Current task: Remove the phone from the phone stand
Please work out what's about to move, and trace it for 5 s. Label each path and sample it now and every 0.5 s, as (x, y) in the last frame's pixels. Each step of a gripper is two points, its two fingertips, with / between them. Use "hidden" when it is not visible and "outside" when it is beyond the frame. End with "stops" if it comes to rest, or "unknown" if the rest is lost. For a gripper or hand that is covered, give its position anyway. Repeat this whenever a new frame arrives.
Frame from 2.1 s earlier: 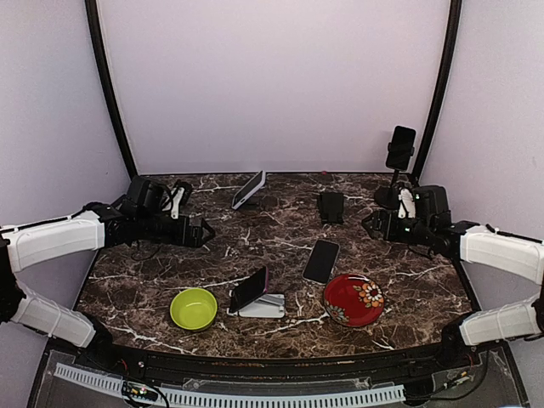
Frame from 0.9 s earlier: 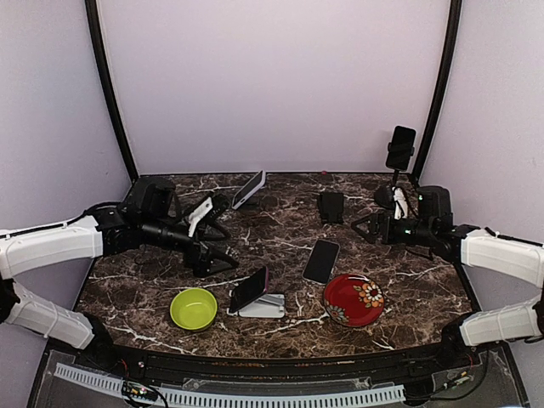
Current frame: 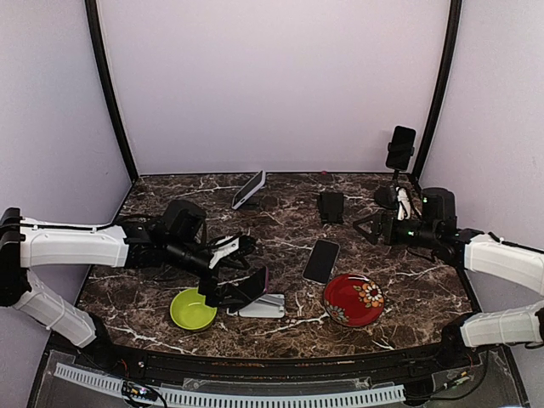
black phone with purple edge: (249, 289) (249, 289) (249, 289) (250, 289) (250, 279) (251, 268) (231, 237) (188, 229) (163, 241) (154, 256) (152, 258)
robot's left gripper: (249, 268)/(249, 302) (254, 269)/(254, 302) (254, 276)/(254, 308) (254, 279)/(253, 307) (252, 273)/(253, 299) (252, 268)/(253, 294) (229, 222)/(238, 238) (178, 220)/(196, 222) (148, 239)/(169, 238) (144, 249)/(165, 250) (142, 254)/(164, 255)

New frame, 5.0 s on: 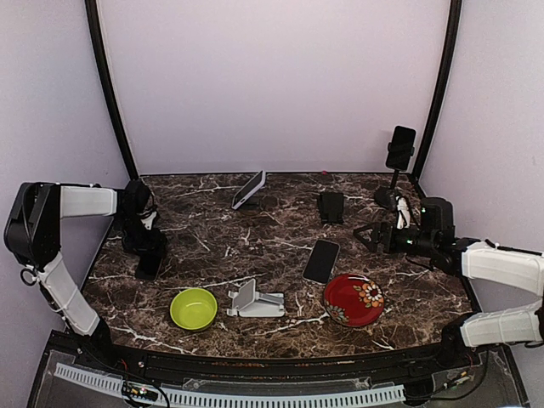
white phone stand: (256, 302) (256, 302) (256, 302) (256, 302) (256, 302) (256, 302) (256, 302) (257, 300) (264, 287) (246, 242) (198, 208)
robot's left gripper: (142, 254)/(164, 255) (140, 253)/(168, 254) (152, 219)/(177, 221) (205, 225)/(215, 250) (239, 269)/(239, 303) (245, 275)/(245, 309) (251, 280)/(250, 313) (254, 282)/(255, 305) (259, 272)/(262, 295) (232, 223)/(246, 238) (179, 199)/(199, 202)

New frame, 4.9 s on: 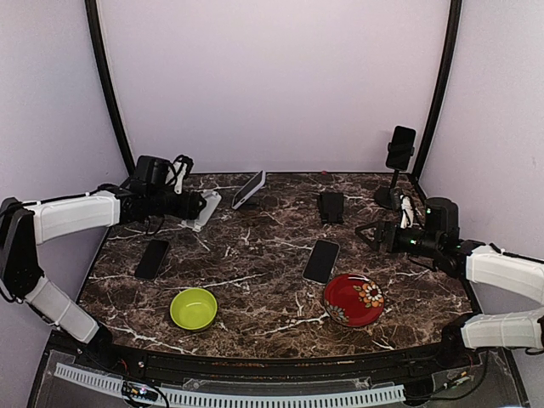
white phone stand: (201, 209) (171, 200) (166, 210) (164, 215) stops
robot's left gripper: (185, 199)/(205, 203) (155, 193)/(175, 191) (152, 204)/(171, 202) (150, 206)/(169, 205) (151, 208)/(170, 207) (148, 210)/(173, 208) (146, 195)/(173, 194) (143, 162)/(172, 163) (185, 157)/(206, 164) (203, 165)/(220, 168) (211, 168)/(227, 170)

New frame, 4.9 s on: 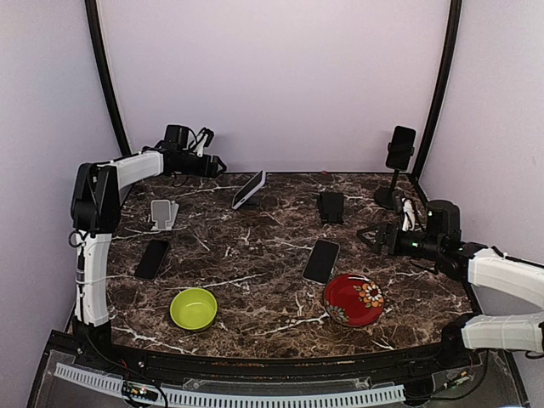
robot's left gripper: (210, 167)/(226, 170) (217, 180)/(233, 183) (219, 189)/(235, 192) (220, 192)/(235, 195) (224, 196)/(237, 200) (224, 195)/(238, 201) (229, 181)/(244, 185) (230, 188)/(245, 193) (226, 194)/(239, 199) (226, 198)/(242, 205) (235, 177)/(245, 188)

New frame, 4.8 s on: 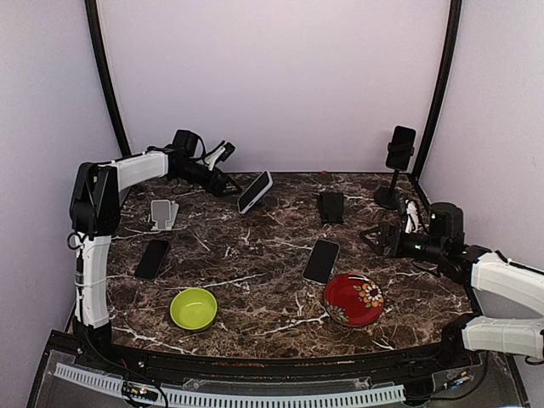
phone in white case: (255, 192) (255, 192) (255, 192) (255, 192) (255, 192) (255, 192) (255, 191) (256, 175) (236, 165) (207, 172) (200, 216)
robot's left gripper: (230, 183)/(242, 192) (241, 174)/(249, 188) (250, 188)/(258, 201) (250, 188)/(258, 202) (252, 184)/(260, 199) (255, 187)/(261, 202) (255, 186)/(262, 200) (257, 170)/(264, 183) (240, 153)/(254, 163) (196, 163)/(219, 168) (186, 218)/(212, 218)

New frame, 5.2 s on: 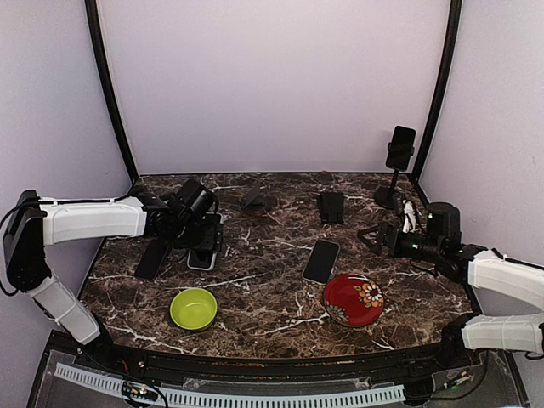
phone in white case: (205, 242) (204, 256) stops
robot's left gripper: (193, 239)/(220, 240) (190, 252)/(217, 253) (188, 254)/(215, 255) (187, 254)/(213, 255) (186, 253)/(217, 253) (195, 242)/(226, 246) (216, 201)/(241, 214) (243, 188)/(254, 208) (241, 175)/(247, 192) (248, 188)/(255, 201) (252, 189)/(259, 200)
robot's right gripper: (359, 234)/(378, 237) (358, 235)/(378, 238) (358, 236)/(377, 239) (357, 237)/(377, 240) (357, 237)/(377, 240) (357, 237)/(377, 240) (358, 237)/(377, 239) (358, 238)/(377, 241) (357, 240)/(377, 243) (356, 243)/(376, 246) (355, 244)/(374, 247)

